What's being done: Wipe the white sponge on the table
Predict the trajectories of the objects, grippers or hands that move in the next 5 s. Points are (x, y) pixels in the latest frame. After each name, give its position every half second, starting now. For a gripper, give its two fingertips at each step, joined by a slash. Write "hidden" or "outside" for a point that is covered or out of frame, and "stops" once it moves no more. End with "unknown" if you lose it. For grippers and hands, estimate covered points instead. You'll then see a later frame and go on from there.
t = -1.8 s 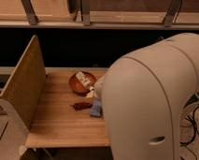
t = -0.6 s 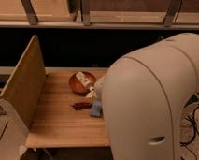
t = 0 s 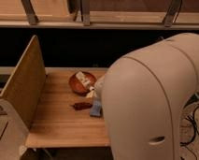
robot's right gripper: (89, 98)/(108, 103) (89, 100)/(108, 104) (89, 102)/(107, 105) (88, 101)/(107, 104) (86, 100)/(105, 103) (83, 101)/(101, 102) (86, 100)/(104, 102) (92, 101)/(103, 103) (97, 102)/(99, 102) (101, 99)/(103, 99) (103, 97)/(105, 97)

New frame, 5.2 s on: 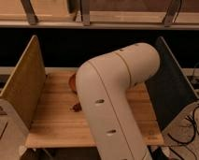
dark red chili pepper: (81, 106) (78, 106) (75, 106) (74, 106) (74, 106) hidden hidden hidden (74, 106) hidden hidden
robot's right gripper: (102, 97)/(103, 97) (93, 96)/(94, 96) (92, 103)/(94, 103) (105, 105)/(106, 105) (108, 101)/(109, 101) (100, 97)/(101, 98) (94, 102)/(95, 102) (102, 106)/(103, 106) (108, 101)/(109, 102) (100, 98)/(101, 98) (91, 98)/(92, 98)

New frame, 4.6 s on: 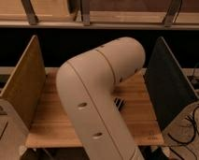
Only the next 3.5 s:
robot's right gripper: (99, 98)/(100, 98) (90, 98)/(91, 99) (89, 104)/(90, 104) (105, 107)/(107, 107) (100, 100)/(102, 100) stops

